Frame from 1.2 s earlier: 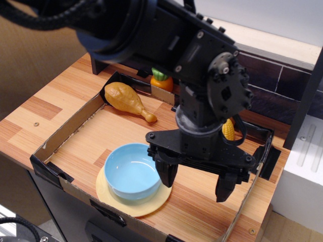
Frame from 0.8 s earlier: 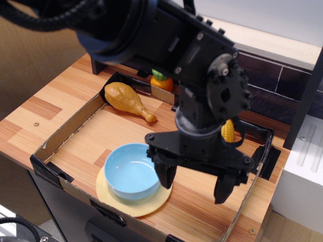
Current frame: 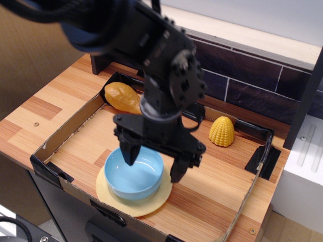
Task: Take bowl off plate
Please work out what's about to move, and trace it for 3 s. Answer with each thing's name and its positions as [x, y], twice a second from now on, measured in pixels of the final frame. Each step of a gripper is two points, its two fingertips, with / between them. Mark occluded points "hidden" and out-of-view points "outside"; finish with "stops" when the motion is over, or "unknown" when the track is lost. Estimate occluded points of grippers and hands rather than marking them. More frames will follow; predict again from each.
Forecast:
light blue bowl: [134, 171] [135, 171] [136, 171] [127, 157] [112, 135] [99, 134] [96, 137]
black robot gripper: [130, 164]/[175, 182] [141, 171]/[171, 184] [152, 178]/[168, 186] [147, 167]/[157, 171] [132, 143]/[142, 146] [119, 140]/[128, 142] [113, 143]/[131, 145]

